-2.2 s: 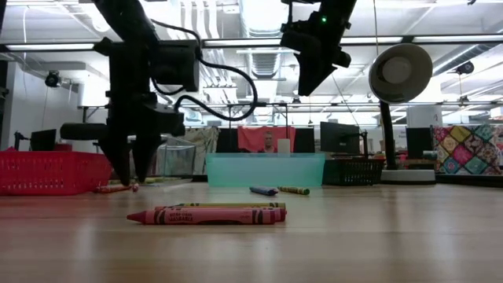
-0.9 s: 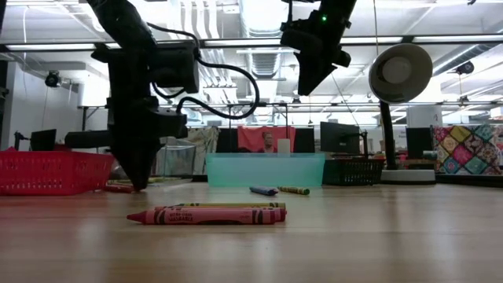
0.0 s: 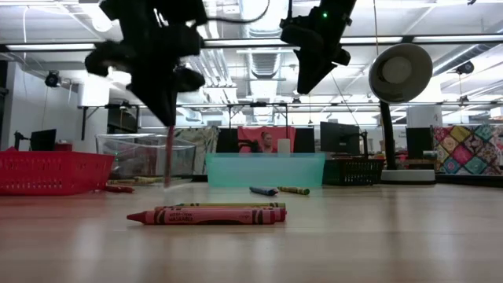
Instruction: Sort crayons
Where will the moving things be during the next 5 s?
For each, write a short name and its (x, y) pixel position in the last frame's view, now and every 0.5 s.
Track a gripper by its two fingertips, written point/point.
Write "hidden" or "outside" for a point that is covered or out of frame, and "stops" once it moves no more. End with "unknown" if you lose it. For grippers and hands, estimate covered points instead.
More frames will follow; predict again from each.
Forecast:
red crayon: (169, 154) (166, 148) (159, 162) (159, 170) (163, 184) (171, 189) (182, 189) (180, 189) (172, 171) (130, 140) (60, 135)
robot's left gripper: (169, 126)/(169, 126) (162, 116)/(162, 116) (154, 132)/(154, 132) (148, 141)/(145, 141) (147, 143)/(138, 144) (168, 163)/(156, 166) (186, 184)/(172, 191) (181, 193)/(175, 196) (176, 179)/(176, 179) (146, 117)/(146, 117) (59, 141)/(59, 141)
robot's right gripper: (301, 93)/(304, 93) (302, 94)/(305, 94) (301, 94)/(304, 94) (300, 94)/(304, 94) (300, 94)/(304, 94) (300, 93)/(303, 94) (300, 93)/(303, 94) (300, 93)/(304, 94) (300, 94)/(304, 94) (294, 91)/(297, 92) (287, 93)/(291, 93)

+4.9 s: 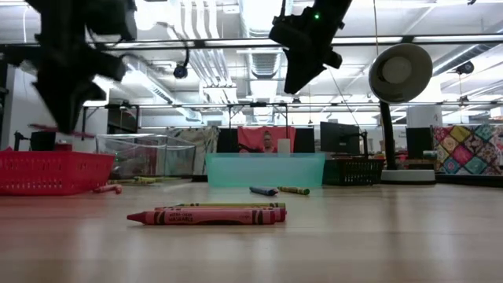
red crayon: (63, 131) (49, 150) hidden hidden hidden hidden hidden hidden hidden hidden hidden
green crayon with yellow wrapper: (294, 190) (294, 190) (294, 190) (294, 190) (294, 190) (298, 190) (272, 156) (237, 114) (213, 70) (200, 60) (182, 77)
robot's left gripper: (67, 133)/(67, 133) (61, 156)/(60, 156) (59, 161)/(55, 162) (143, 117)/(141, 117) (167, 74)/(167, 73) (168, 74)/(167, 74) (176, 70)/(176, 69) (164, 40)/(164, 38) (151, 16)/(151, 13) (144, 1)/outside outside
robot's right gripper: (288, 92)/(292, 93) (287, 93)/(291, 93) (288, 96)/(293, 97) (275, 136)/(280, 137) (286, 178)/(292, 178) (290, 194)/(294, 194) (292, 187)/(293, 187) (235, 112)/(235, 112) (212, 67)/(212, 67) (201, 53)/(201, 53) (184, 56)/(185, 56)

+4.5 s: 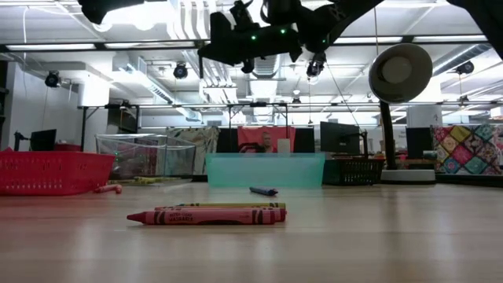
green crayon with yellow wrapper: (200, 60) (182, 77) (164, 94) (160, 132) (160, 132) (149, 180) stops
robot's left gripper: (144, 1)/outside outside outside outside outside outside (154, 15)/(154, 12) (174, 36)/(174, 35) (188, 53)/(188, 51) (195, 49)/(195, 48) (202, 31)/(202, 29)
robot's right gripper: (201, 53)/(201, 53) (184, 56)/(185, 56) (164, 86)/(165, 86) (160, 122)/(160, 122) (159, 123)/(160, 123) (158, 110)/(162, 111) (199, 57)/(201, 59) (249, 46)/(250, 50) (298, 57)/(297, 61) (382, 83)/(382, 87) outside

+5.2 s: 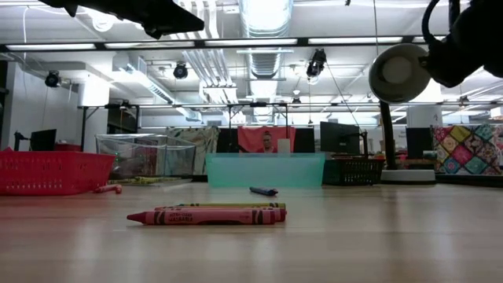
red-orange crayon: hidden hidden hidden hidden (293, 91) (261, 82) (252, 107) (255, 139) (262, 155) (267, 167) hidden
robot's right gripper: outside outside outside outside (348, 108)/(349, 108) (246, 70)/(246, 70) (252, 103)/(252, 103) (248, 133)/(249, 133) (264, 155)/(264, 155) (270, 166)/(270, 166) (264, 161)/(265, 160)

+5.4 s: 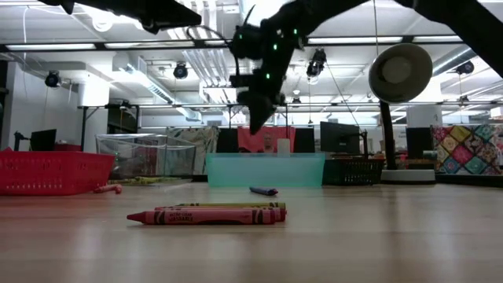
red-orange crayon: (118, 189) (118, 189) (118, 189) (118, 189) (118, 189) (120, 189) (122, 189) (126, 188) (136, 181) (172, 136) (206, 46)
red plastic basket: (52, 173) (52, 173) (52, 173) (52, 173) (51, 173) (50, 173) (47, 173) (41, 173) (36, 174) stops
robot's left gripper: (200, 21)/(200, 20) (204, 35)/(204, 34) (200, 62)/(199, 59) (158, 139)/(154, 138) (113, 178)/(107, 178) (123, 183)/(111, 184) (127, 190)/(114, 192) (124, 192)/(118, 193) (137, 184)/(137, 184) (180, 132)/(180, 132) (211, 23)/(211, 23)
robot's right gripper: (253, 133)/(254, 132) (246, 78)/(247, 79) (268, 51)/(269, 52) (278, 36)/(278, 38) (282, 55)/(282, 57) (281, 55)/(281, 57) (279, 54)/(279, 56) (278, 53)/(278, 55) (278, 53)/(278, 55) (266, 48)/(266, 49) (236, 49)/(237, 50)

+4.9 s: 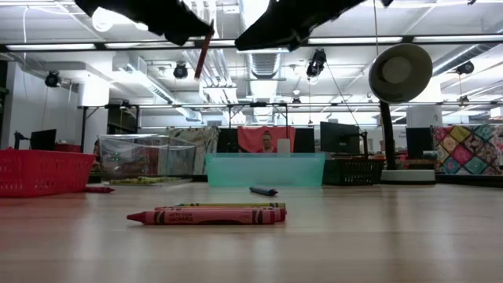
red-orange crayon: (204, 50) (215, 31) (225, 28) (230, 29) (235, 28) (251, 79) (267, 129) hidden hidden (275, 184) (275, 184)
red crayon: (98, 189) (98, 189) (98, 189) (98, 189) (98, 189) (98, 189) (98, 189) (98, 189) (98, 189) (98, 189) (113, 185)
robot's left gripper: (210, 33)/(210, 33) (215, 12)/(215, 12) (230, 8)/(230, 8) (233, 7)/(233, 7) (238, 5)/(238, 4) (223, 16)/(222, 8) (203, 34)/(200, 27) (188, 80)/(184, 75) (139, 149)/(132, 149) (110, 189)/(98, 192) (111, 190)/(107, 191)
robot's right gripper: (238, 47)/(238, 48) (229, 39)/(230, 41) (226, 32)/(227, 34) (225, 28)/(226, 30) (225, 27)/(225, 27) (248, 75)/(248, 75) (261, 125)/(261, 124) (257, 121)/(260, 120) (250, 99)/(252, 99) stops

